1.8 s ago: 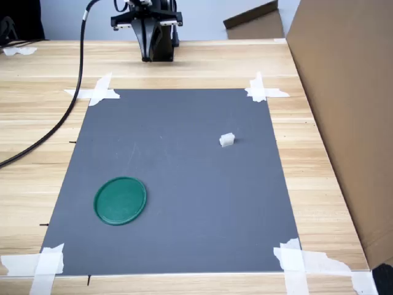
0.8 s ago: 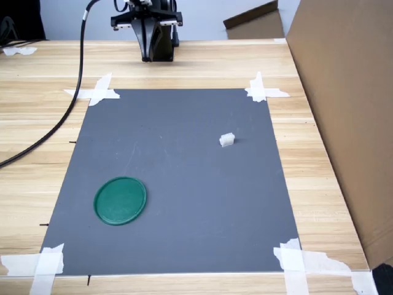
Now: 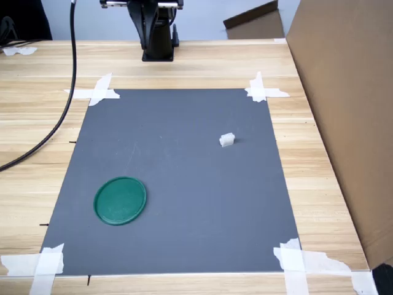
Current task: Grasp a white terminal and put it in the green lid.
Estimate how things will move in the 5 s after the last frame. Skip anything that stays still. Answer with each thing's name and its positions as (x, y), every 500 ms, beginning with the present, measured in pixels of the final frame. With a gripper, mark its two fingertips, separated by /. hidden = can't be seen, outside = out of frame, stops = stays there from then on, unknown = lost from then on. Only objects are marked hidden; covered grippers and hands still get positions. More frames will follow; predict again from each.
gripper: (147, 50)/(147, 50) (169, 43)/(169, 43) (141, 13)/(141, 13) (171, 24)/(171, 24) (205, 52)/(205, 52) (223, 76)/(216, 86) (225, 92)/(215, 107) (233, 95)/(223, 110) (235, 112)/(224, 128) (236, 122)/(227, 138) (236, 109)/(235, 128)

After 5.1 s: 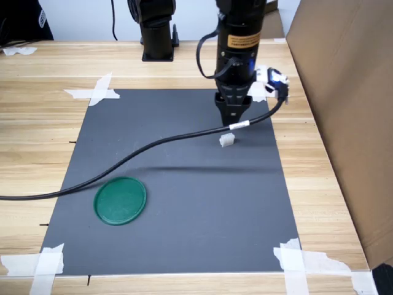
white terminal block: (227, 140) (227, 140) (227, 140) (227, 140) (227, 140) hidden (227, 140) (226, 135) (225, 131) hidden hidden
gripper: (230, 109)/(230, 127) (214, 115)/(215, 133) (215, 129)/(215, 146) (225, 125)/(225, 142) (220, 126)/(225, 143) (221, 135)/(227, 151) (223, 135)/(229, 150) (228, 139)/(230, 143) (232, 128)/(232, 132) (167, 145)/(162, 149) (113, 172)/(106, 175)

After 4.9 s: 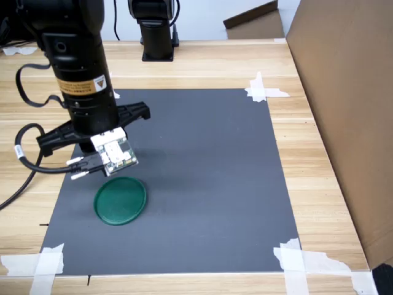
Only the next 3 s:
gripper: (116, 163)/(108, 166) (117, 193)/(111, 196) (124, 193)/(107, 201) (119, 194)/(91, 203) (89, 111)/(84, 111) (100, 0)/(100, 0) (126, 25)/(125, 25)

